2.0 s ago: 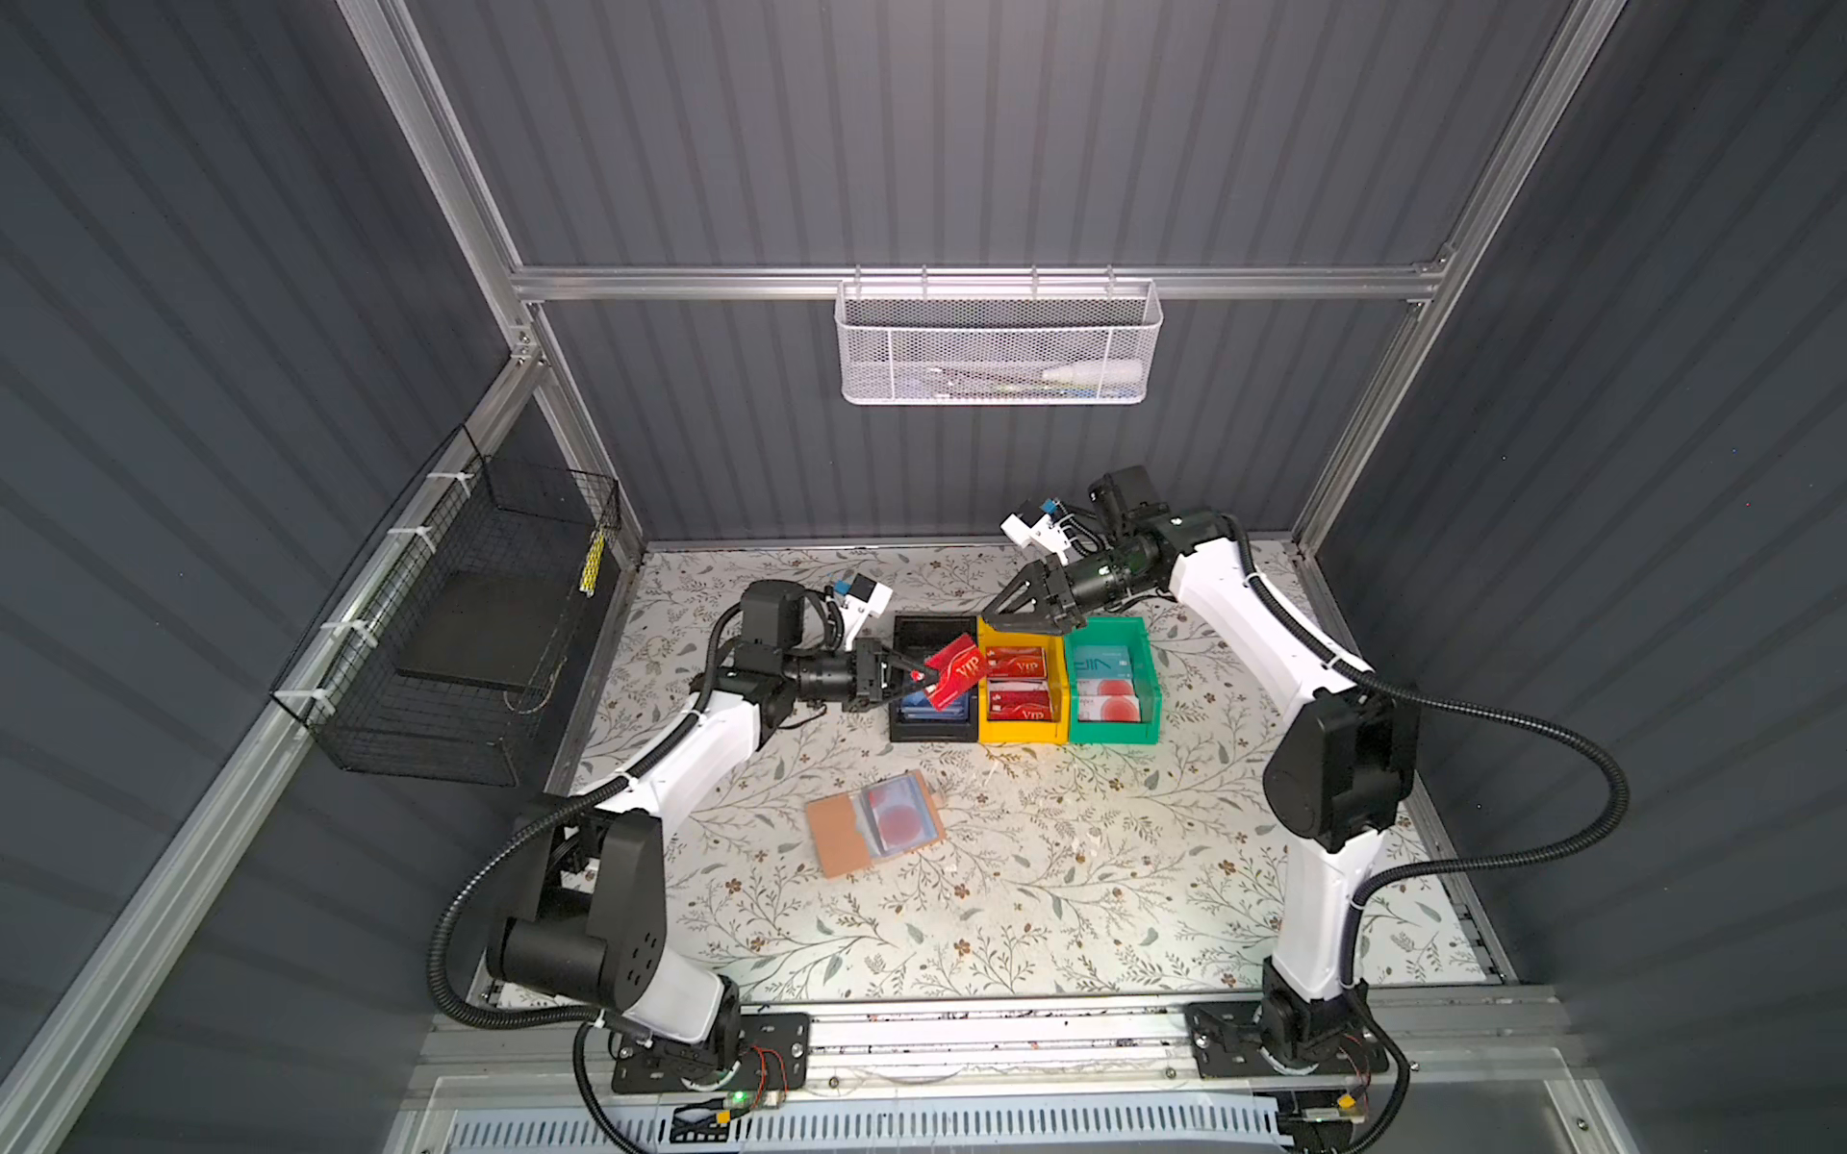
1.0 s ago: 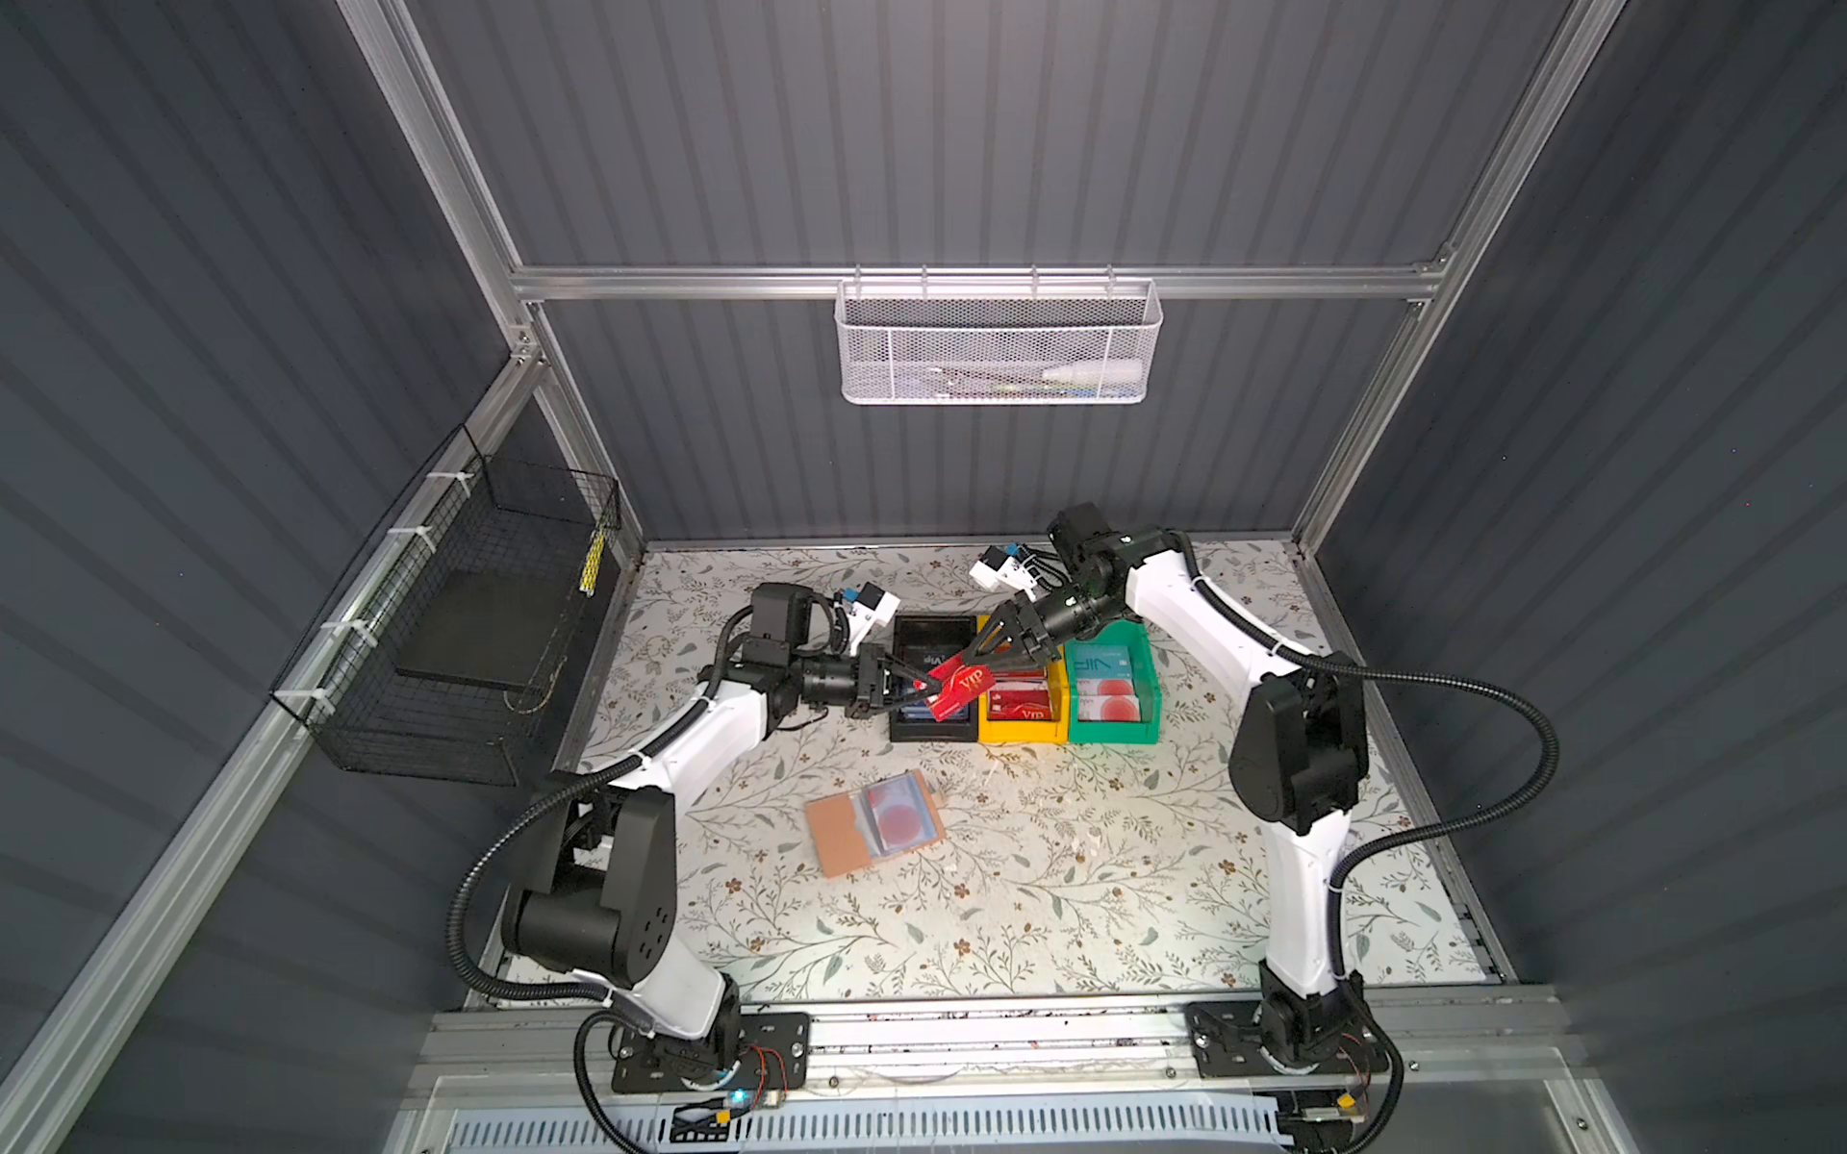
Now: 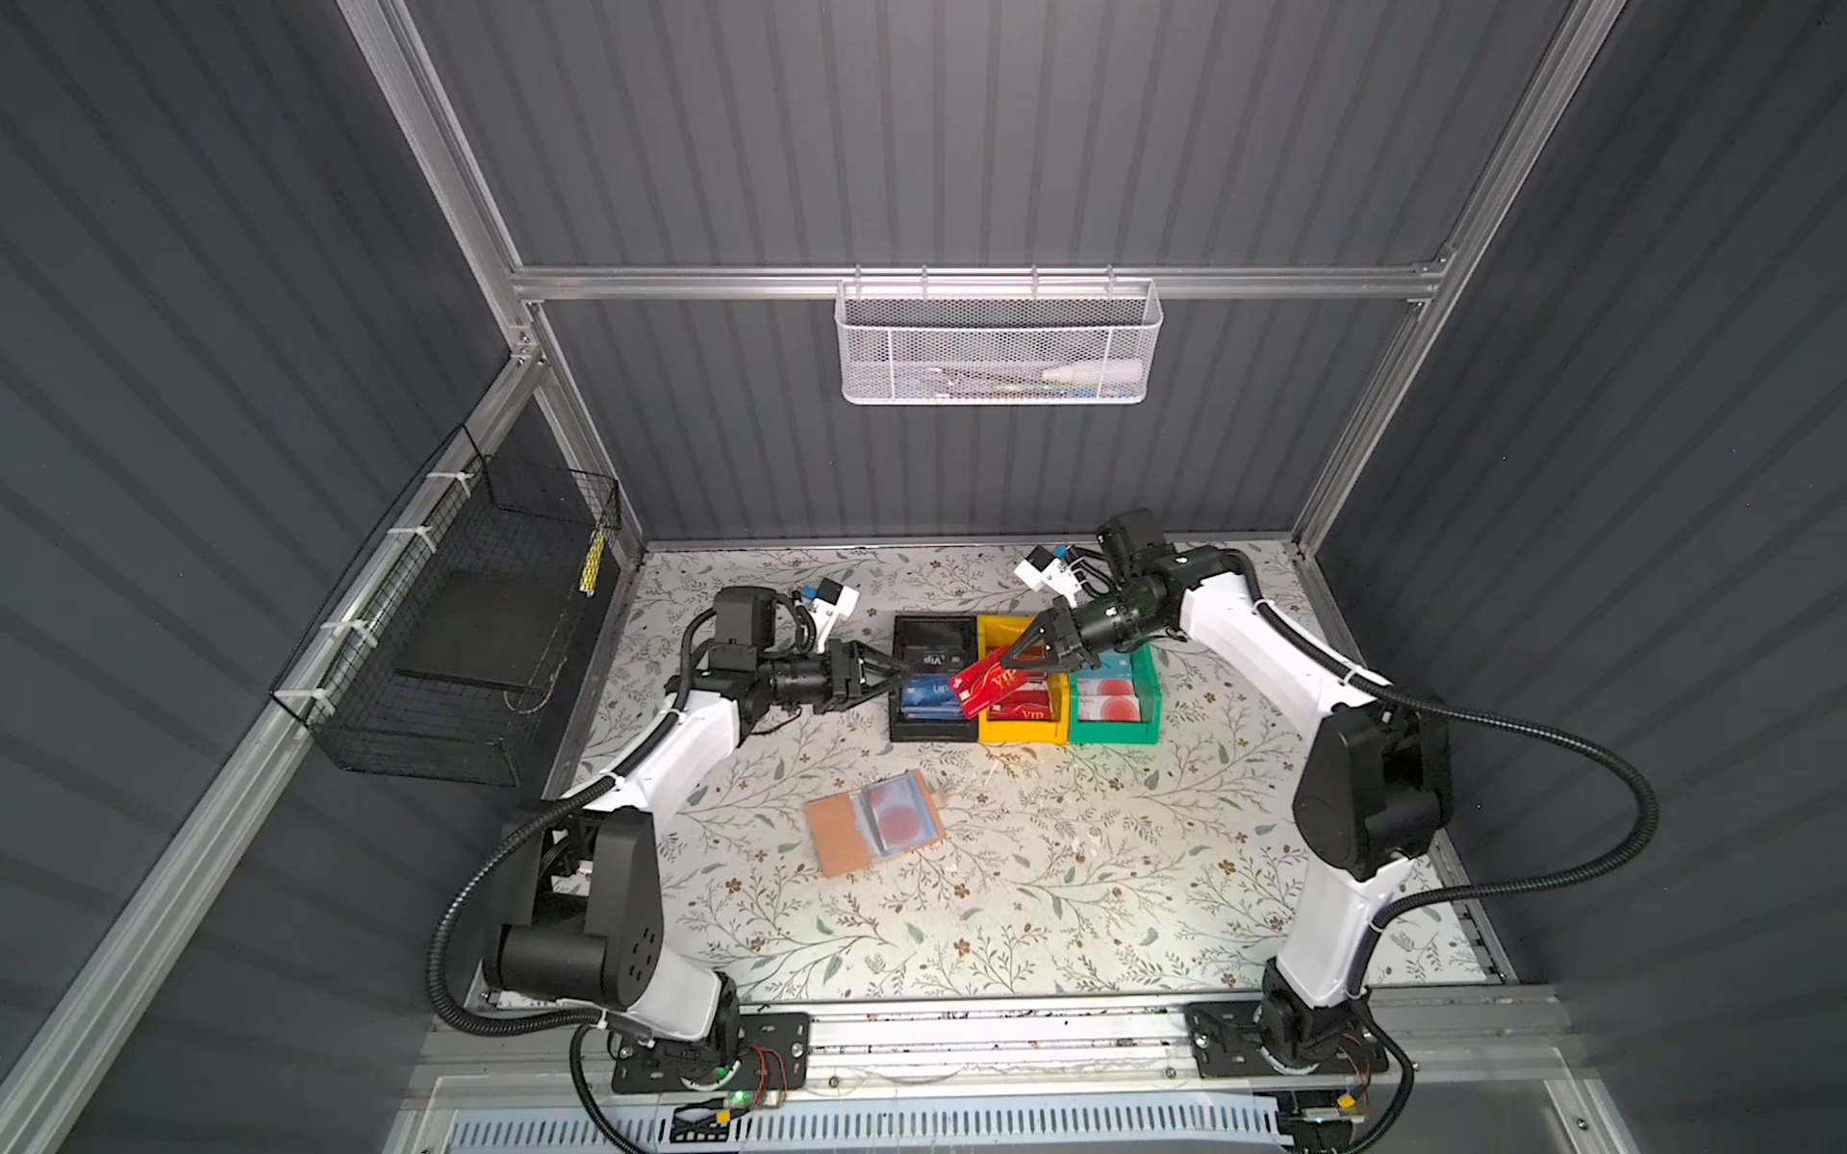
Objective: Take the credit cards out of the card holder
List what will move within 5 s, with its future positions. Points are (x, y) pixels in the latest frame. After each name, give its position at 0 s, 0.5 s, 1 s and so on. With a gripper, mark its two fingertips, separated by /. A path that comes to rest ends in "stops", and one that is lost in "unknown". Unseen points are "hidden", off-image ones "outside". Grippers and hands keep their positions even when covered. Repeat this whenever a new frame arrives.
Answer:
red VIP card: (990, 684) (1027, 684) (1027, 678) (1016, 683) (1011, 688) (1014, 697) (1019, 704) hidden hidden hidden hidden
left gripper: (909, 669)/(895, 690) (897, 675)/(880, 695) (886, 678)/(869, 701) (886, 680)/(869, 701) (883, 687)/(866, 707) (883, 690)/(869, 707) (883, 700)/(868, 718) (880, 755)/(866, 775) (872, 788)/(860, 803) (866, 812)/(860, 821) (870, 808)/(864, 816)
right gripper: (1001, 661)/(1010, 669) (1048, 661)/(1053, 666) (1039, 658)/(1045, 664) (1025, 665)/(1031, 670) (1019, 672)/(1025, 677) (1021, 680)/(1032, 684) (1017, 684)/(1037, 693) (965, 730)/(982, 738) (915, 778)/(933, 782) (915, 806)/(935, 804) (914, 810)/(934, 806)

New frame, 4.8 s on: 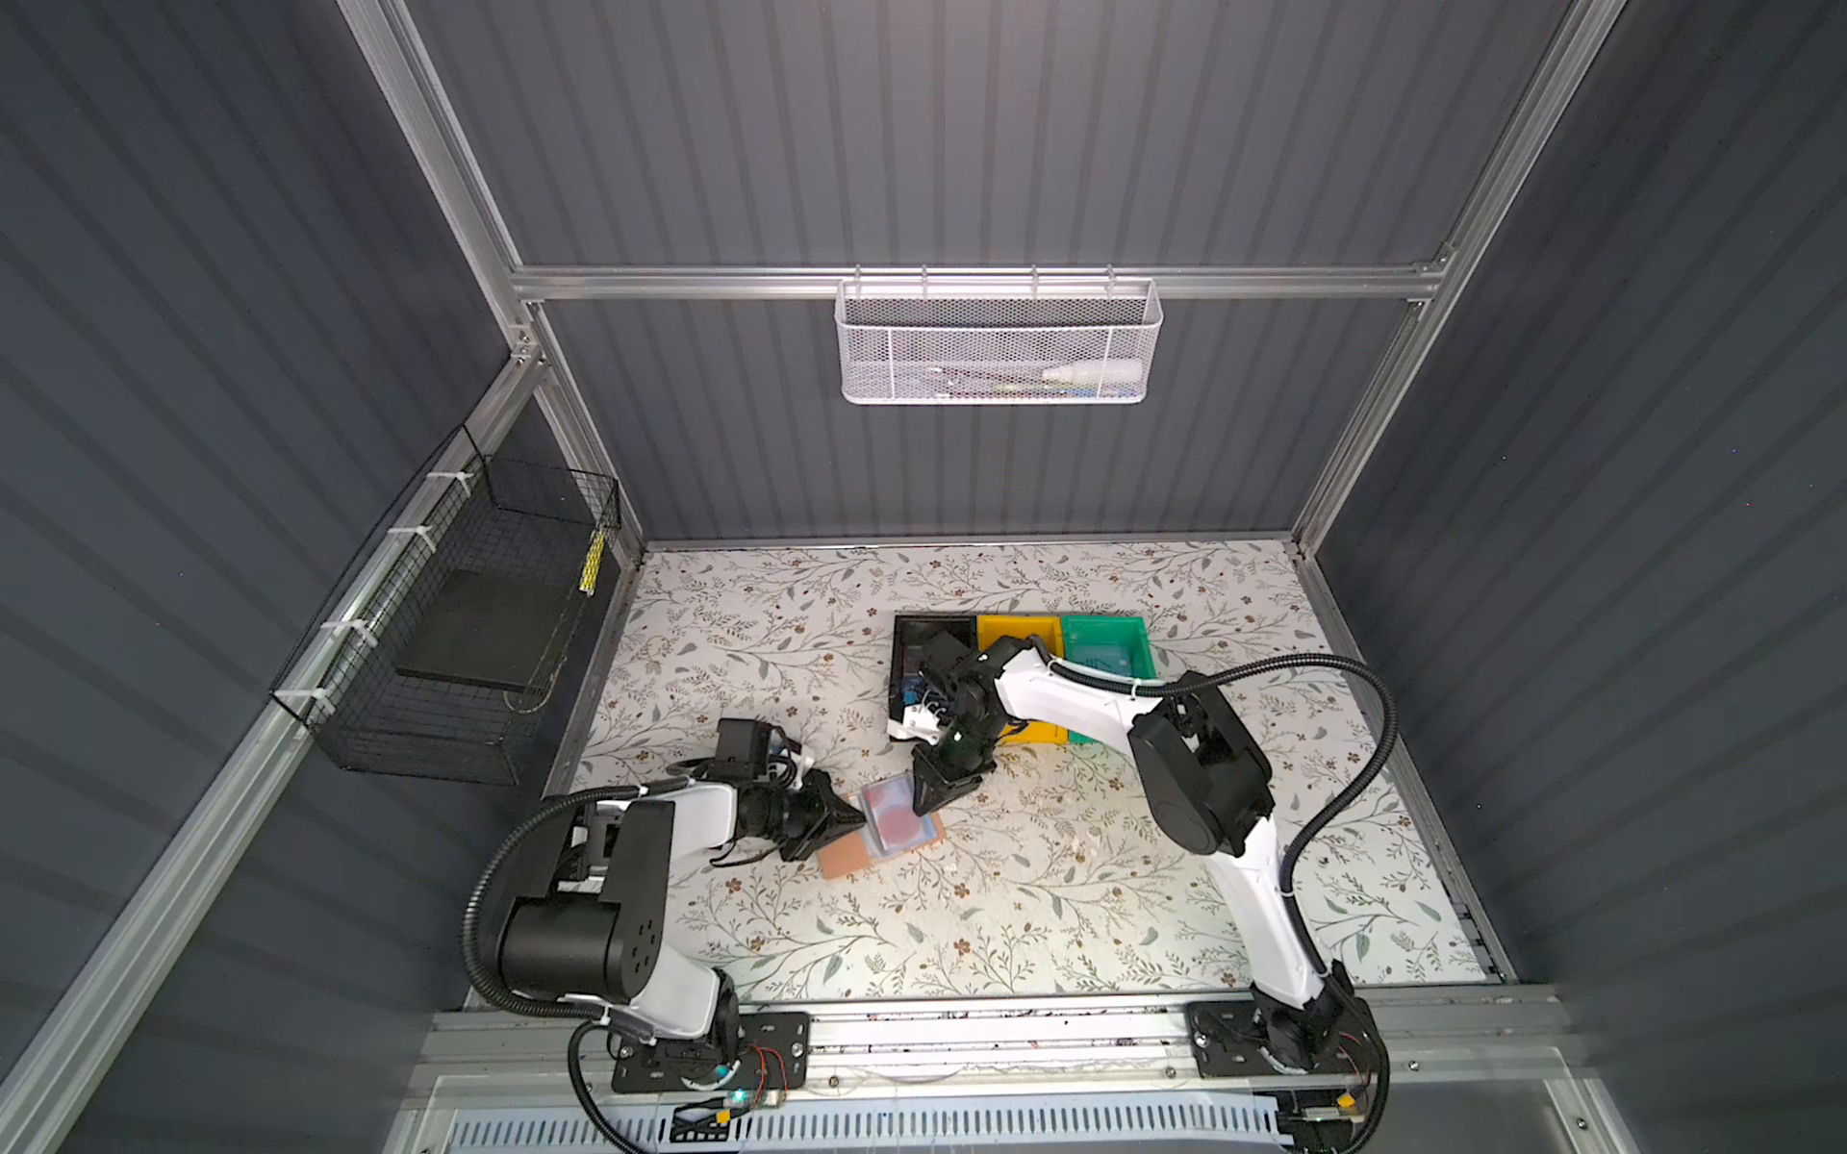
left gripper: (866, 816)/(860, 825) (875, 795)/(870, 803) (875, 777)/(872, 783) (870, 792)/(865, 800) (869, 805)/(863, 814) stops

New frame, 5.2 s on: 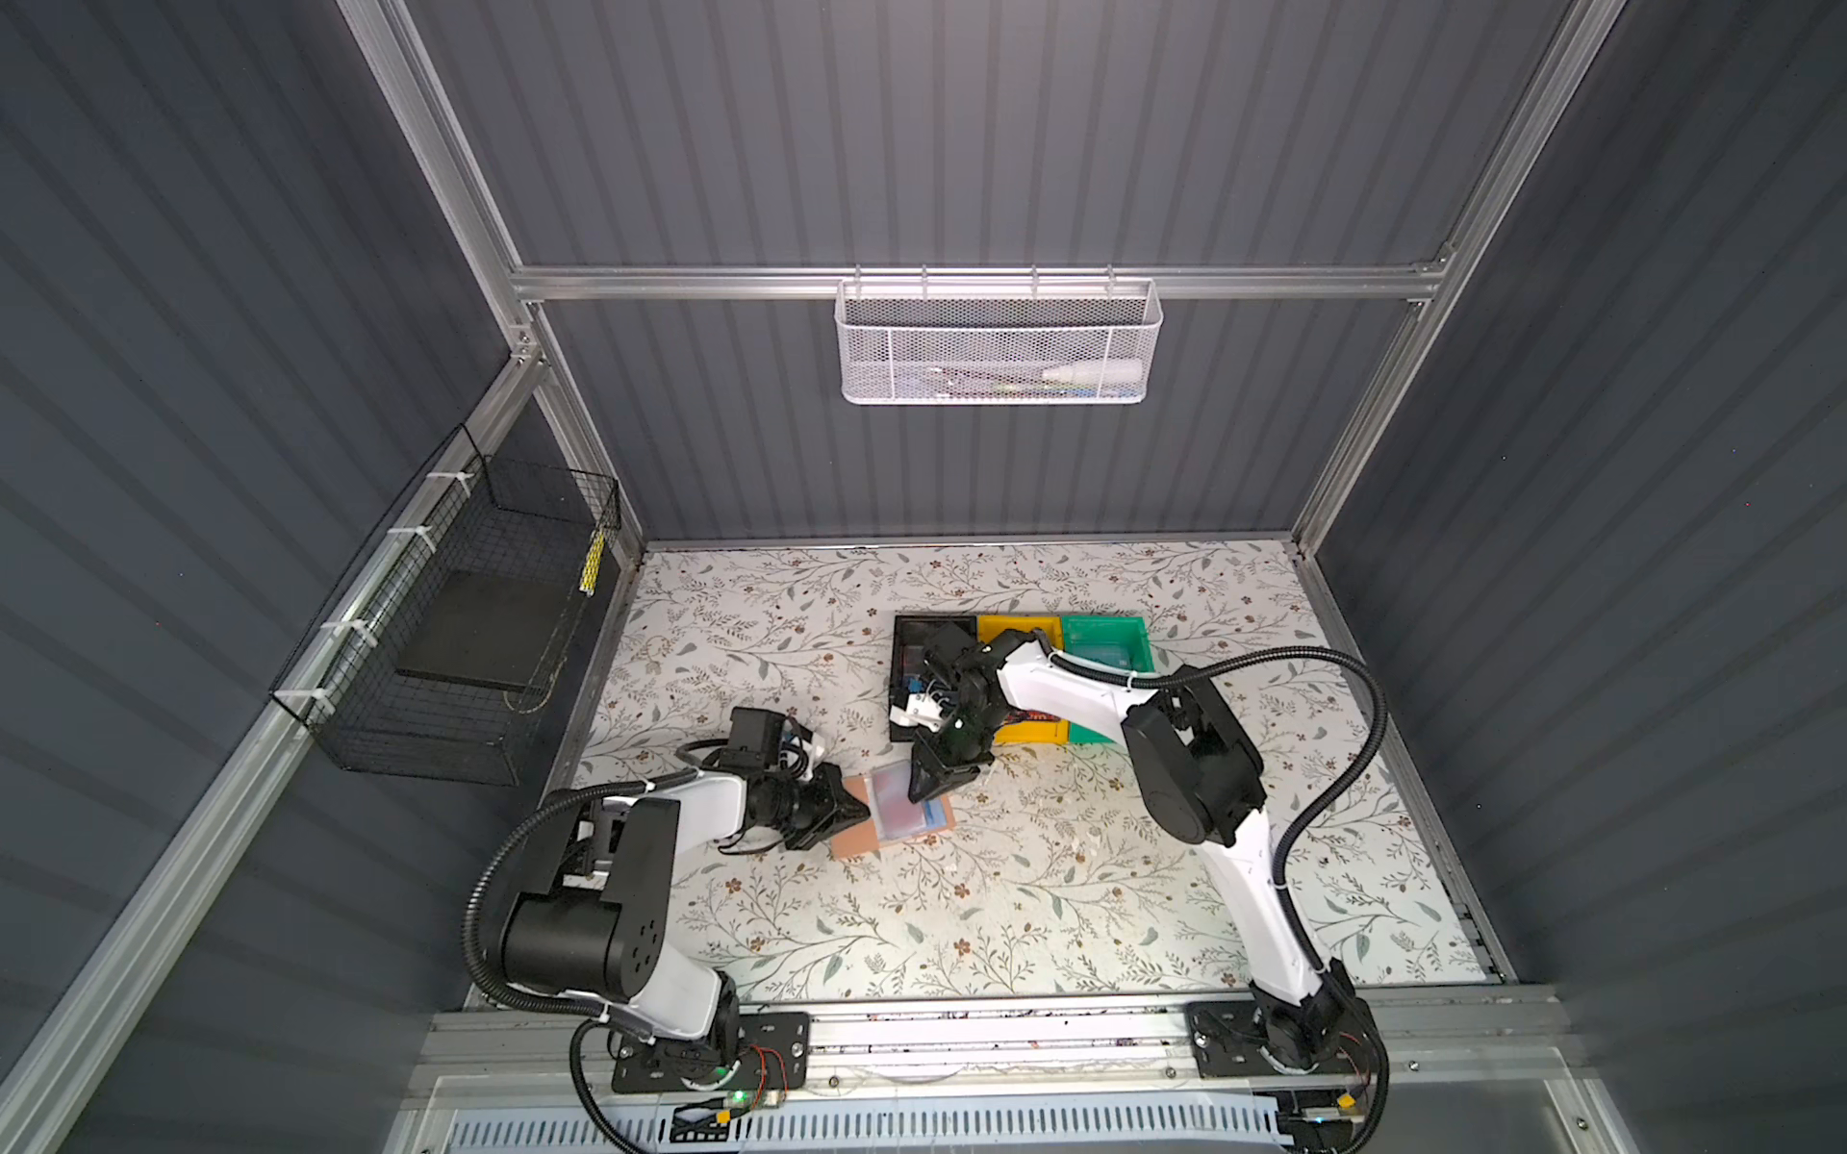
left gripper: (869, 811)/(863, 819) (863, 805)/(857, 814) (853, 807)/(847, 816) (843, 806)/(839, 816) (833, 796)/(828, 806) (833, 789)/(827, 798) (851, 793)/(846, 802) (854, 799)/(848, 808) stops

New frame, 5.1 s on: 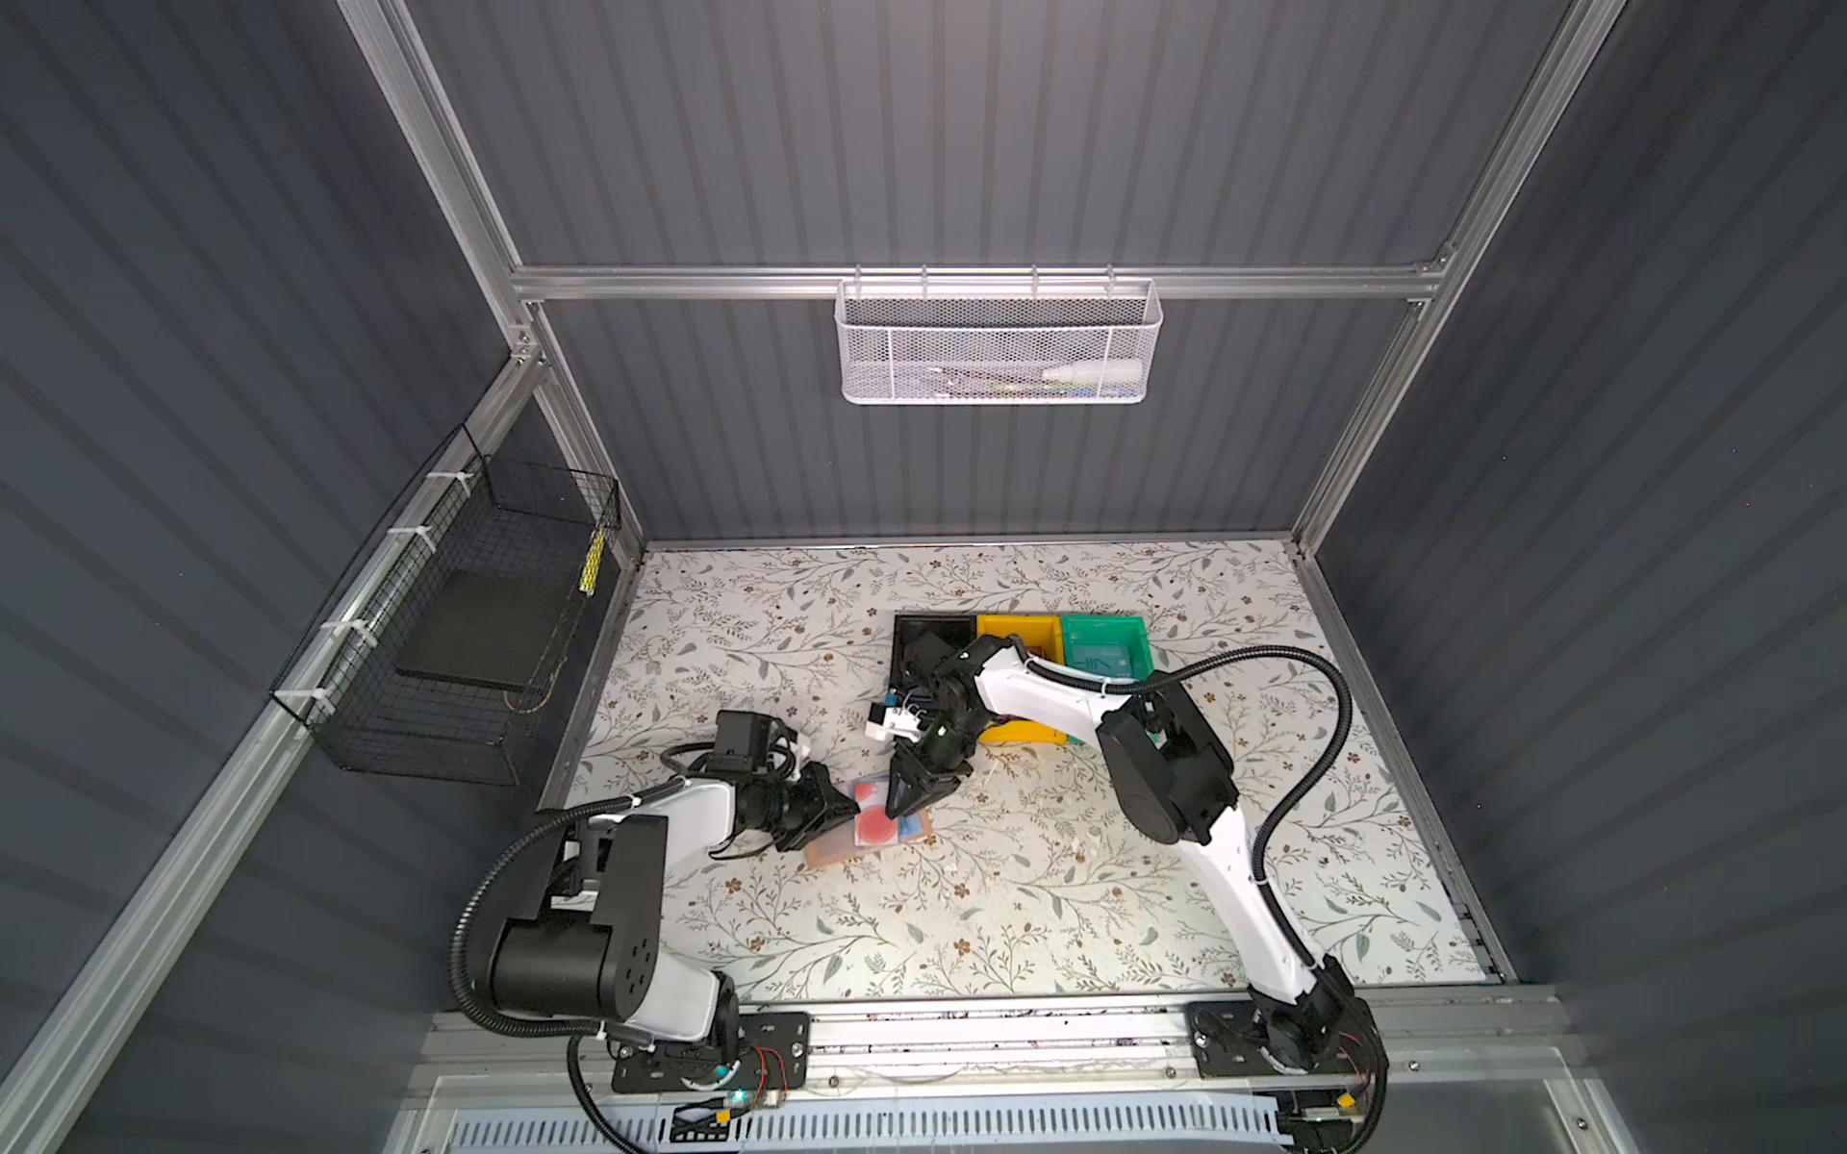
white card with red circles: (874, 811) (873, 812) (872, 813) (872, 814) (872, 814) (872, 816) (874, 816) (863, 824) (851, 826) (839, 827) (828, 828)
left gripper: (860, 808)/(854, 816) (849, 816)/(842, 826) (839, 824)/(831, 835) (835, 822)/(826, 834) (853, 811)/(844, 825) (860, 811)/(852, 822) (860, 813)/(854, 819) (848, 816)/(845, 822) (836, 816)/(833, 821) (825, 815)/(822, 820) (813, 814)/(810, 820)

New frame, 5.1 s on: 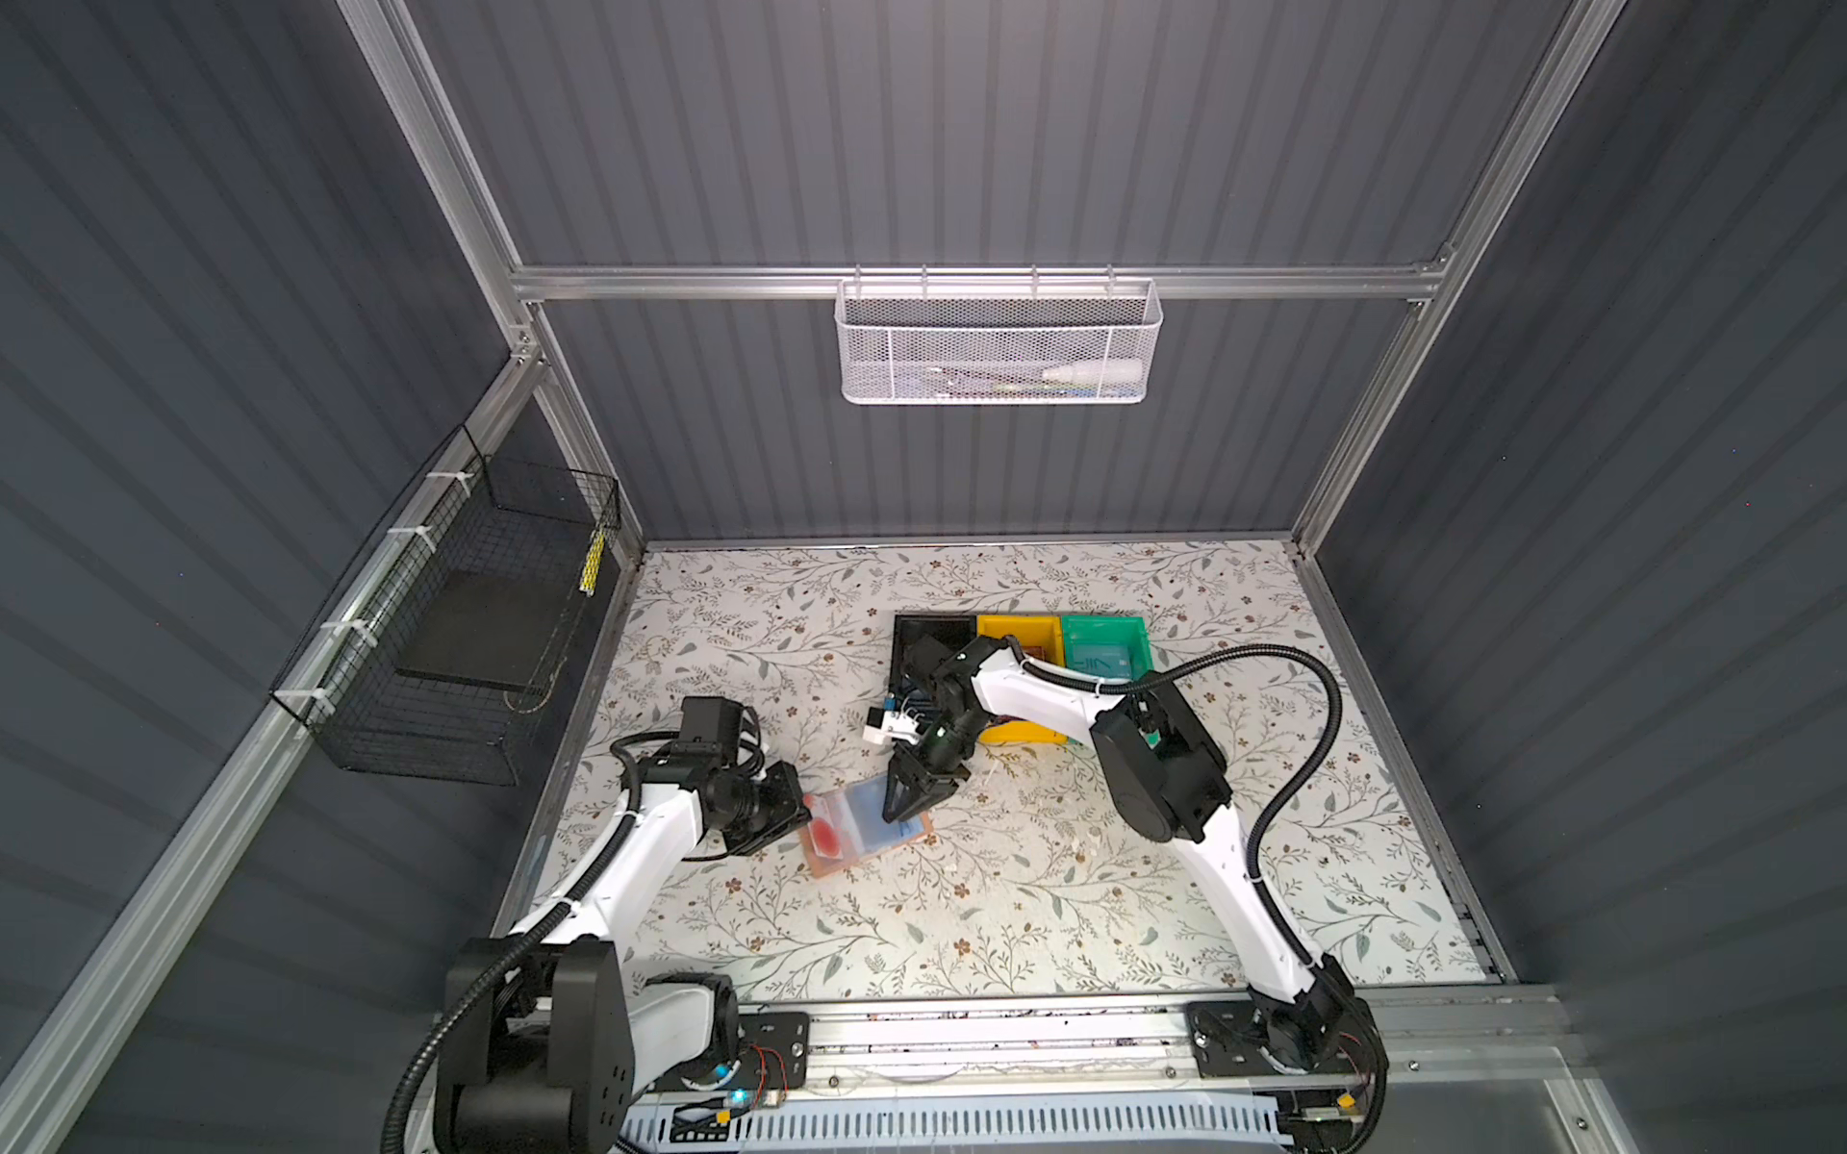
white card with red circles: (825, 828) (822, 807) (818, 780) (808, 759) (800, 745) (798, 736) (803, 732) (810, 723) (868, 693) (917, 665) (923, 656)
left gripper: (811, 814)/(808, 819) (809, 791)/(806, 797) (806, 765)/(803, 770) (796, 746)/(793, 752) (788, 733)/(785, 739) (785, 725)/(782, 730) (787, 721)/(784, 727) (794, 714)/(791, 720) (852, 686)/(849, 692) (900, 661)/(897, 666) (904, 653)/(902, 660)
right gripper: (883, 819)/(892, 819) (874, 812)/(883, 812) (861, 808)/(870, 810) (848, 821)/(857, 823) (835, 828)/(843, 832) (828, 833)/(836, 837) (837, 838)/(846, 841) (856, 823)/(865, 827) (904, 741)/(921, 748) (932, 677)/(955, 686) (925, 668)/(942, 676)

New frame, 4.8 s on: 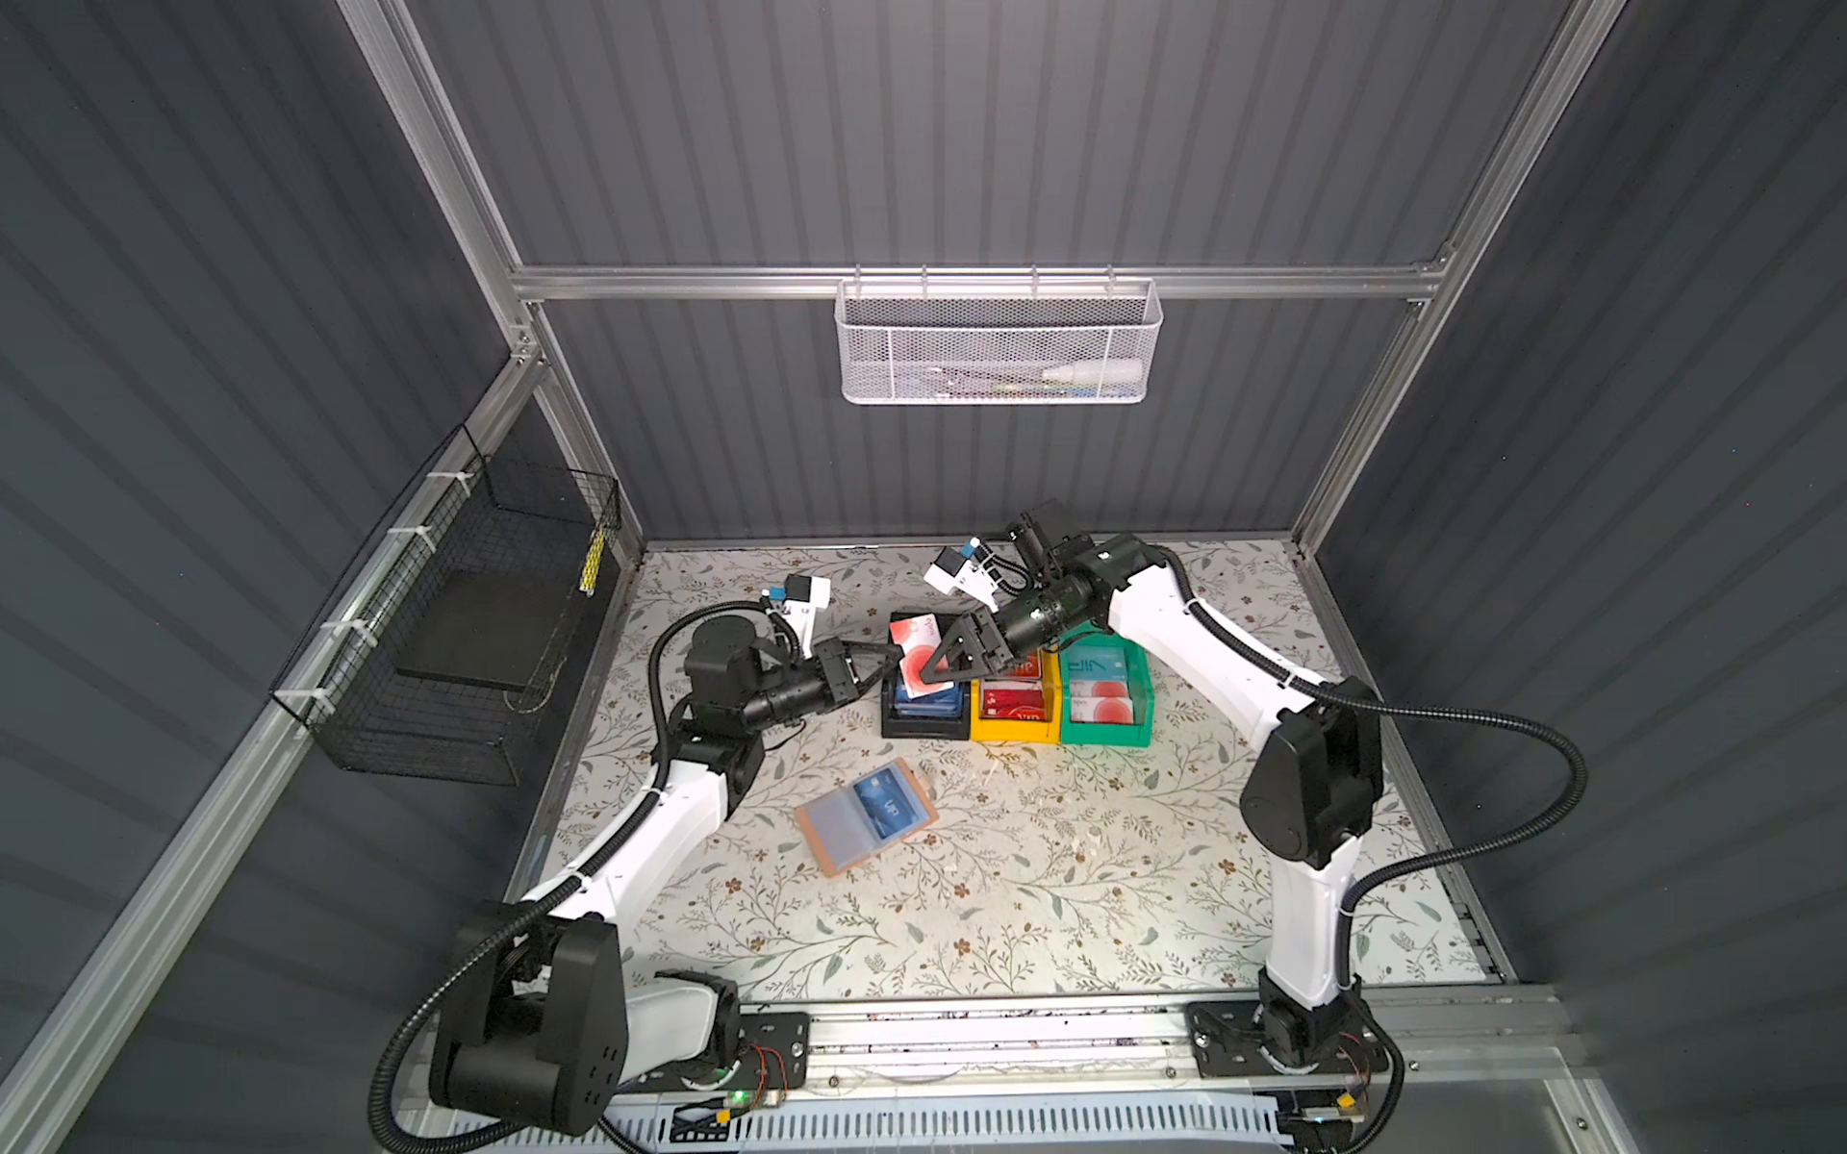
white card with red circles: (921, 655) (926, 658) (967, 675) (1128, 698) (1128, 669) (1119, 685) (1108, 699) (1102, 701) (1100, 701) hidden hidden
left gripper: (903, 652)/(900, 658) (906, 655)/(903, 664) (897, 684)/(883, 704) (886, 684)/(877, 707) (886, 684)/(877, 707) (886, 684)/(877, 707) (886, 683)/(876, 706) (885, 686)/(872, 709) (877, 713)/(863, 733) (863, 770)/(840, 790) (863, 793)/(837, 816)
right gripper: (923, 672)/(947, 681) (926, 661)/(935, 669) (970, 675)/(978, 681) (1128, 695)/(1137, 701) (1128, 669)/(1137, 672) (1125, 682)/(1133, 685) (1113, 697)/(1124, 700) (1104, 701)/(1121, 705) (1097, 672)/(1126, 681) (950, 756)/(984, 770) (886, 788)/(915, 788)

